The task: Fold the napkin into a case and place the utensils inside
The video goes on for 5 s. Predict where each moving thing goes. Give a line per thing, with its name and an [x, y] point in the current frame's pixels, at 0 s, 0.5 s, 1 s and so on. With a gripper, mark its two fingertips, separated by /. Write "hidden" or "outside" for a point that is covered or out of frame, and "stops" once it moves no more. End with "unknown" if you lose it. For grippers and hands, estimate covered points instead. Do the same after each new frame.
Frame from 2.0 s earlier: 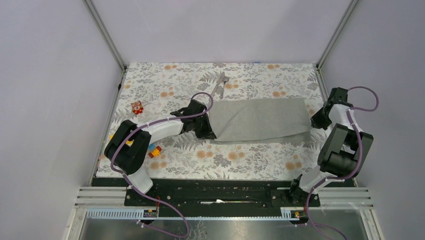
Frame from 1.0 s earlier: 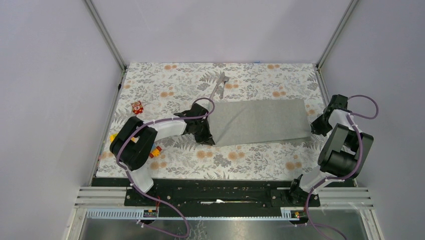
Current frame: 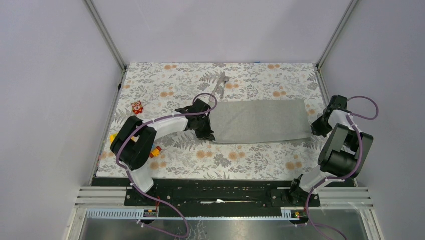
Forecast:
robot's left gripper: [213, 139]/[213, 139] [212, 140]/[212, 140] [214, 100]/[214, 100] [216, 81]/[216, 81] [215, 118]/[215, 118] [215, 132]/[215, 132] [216, 136]/[216, 136] [214, 139]/[214, 139] [213, 142]/[213, 142] stops
robot's right gripper: [314, 134]/[314, 134] [314, 133]/[314, 133] [311, 97]/[311, 97] [308, 75]/[308, 75] [307, 103]/[307, 103] [309, 121]/[309, 121] [310, 126]/[310, 126] [312, 128]/[312, 128] [313, 132]/[313, 132] stops

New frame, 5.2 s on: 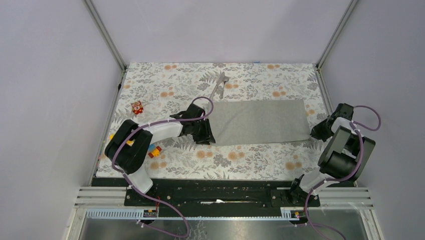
robot's left gripper: [209, 143]/[215, 141] [211, 134]/[219, 131] [209, 138]/[218, 134] [220, 102]/[229, 97] [211, 106]/[219, 101] [212, 104]/[221, 98] [214, 104]/[222, 98] [216, 105]/[226, 101] [216, 137]/[227, 134] [213, 138]/[224, 136] [217, 117]/[230, 119]
robot's right gripper: [312, 135]/[312, 135] [308, 122]/[314, 129] [297, 123]/[308, 136] [288, 92]/[293, 104] [288, 92]/[293, 104] [290, 89]/[296, 101] [291, 89]/[295, 100] [291, 89]/[298, 101] [260, 97]/[271, 106] [271, 110]/[286, 117] [301, 111]/[315, 120]

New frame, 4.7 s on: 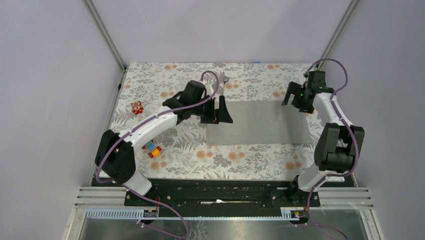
grey cloth napkin: [258, 123] [258, 123] [258, 123] [258, 123] [258, 123] [263, 123] [265, 124] [259, 123] [253, 123] stops
robot's left gripper: [219, 122]/[232, 121] [214, 124]/[227, 125] [215, 126]/[228, 126] [215, 126]/[228, 126] [215, 125]/[228, 126] [215, 125]/[227, 126] [215, 126]/[227, 126] [214, 125]/[227, 126] [212, 123]/[224, 123] [207, 121]/[219, 119] [207, 121]/[220, 119]
robot's right gripper: [283, 104]/[299, 110] [301, 113]/[315, 121] [304, 119]/[314, 123] [299, 122]/[309, 125] [303, 124]/[304, 125] [309, 126]/[309, 126] [320, 121]/[320, 121] [270, 115]/[270, 115] [243, 120]/[243, 120] [232, 121]/[232, 121] [230, 121]/[230, 121]

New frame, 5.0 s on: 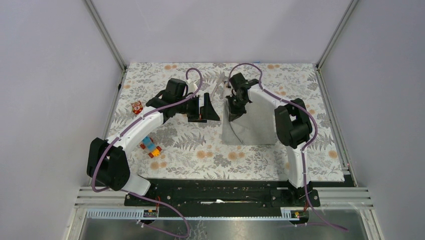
robot's left gripper: [207, 121]/[220, 119] [208, 120]/[220, 118] [208, 121]/[220, 118] [208, 121]/[220, 119] [208, 121]/[220, 119] [206, 123]/[219, 120] [203, 121]/[216, 119] [201, 124]/[214, 121] [220, 138]/[229, 137] [219, 140]/[224, 140] [221, 140]/[223, 140]
robot's right gripper: [230, 121]/[230, 121] [229, 121]/[229, 121] [229, 122]/[229, 122] [228, 122]/[228, 122] [223, 121]/[233, 121] [240, 130]/[251, 135] [232, 130]/[239, 133] [226, 132]/[233, 135] [260, 128]/[266, 129] [262, 134]/[266, 136] [265, 135]/[266, 137]

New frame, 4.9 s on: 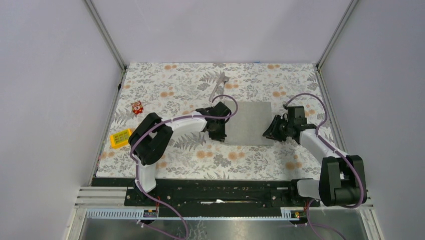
grey cloth napkin: [248, 123] [247, 123] [247, 124] [247, 124] [247, 123] [246, 123] [246, 123] [246, 123] [248, 128] [249, 133] [250, 137]
robot's left gripper: [221, 140]/[223, 140] [221, 140]/[222, 139] [215, 135]/[222, 134] [233, 108]/[239, 105] [226, 103]/[231, 99] [222, 104]/[232, 98] [217, 132]/[225, 130] [221, 136]/[225, 136] [237, 154]/[239, 153] [227, 150]/[238, 149] [215, 125]/[227, 125]
robot's right gripper: [263, 135]/[266, 136] [265, 139]/[270, 143] [260, 116]/[267, 121] [256, 100]/[263, 106] [259, 98]/[265, 105] [250, 102]/[260, 107] [248, 126]/[259, 130] [250, 128]/[261, 131] [258, 129]/[271, 134] [266, 128]/[279, 134] [272, 130]/[284, 137]

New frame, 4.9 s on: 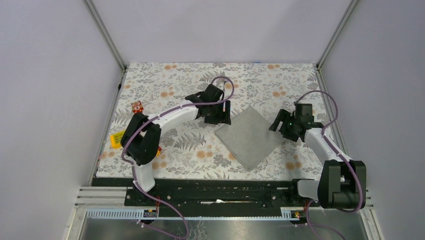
robot's left gripper: [217, 124]/[230, 124] [213, 128]/[224, 129] [216, 134]/[220, 134] [223, 158]/[228, 157] [222, 162]/[229, 161] [231, 152]/[237, 151] [226, 158]/[232, 156] stops
robot's right gripper: [270, 129]/[283, 135] [272, 134]/[283, 140] [271, 130]/[280, 135] [257, 116]/[271, 119] [268, 140]/[280, 150] [272, 149]/[279, 155] [270, 151]/[278, 157] [269, 151]/[277, 158] stops

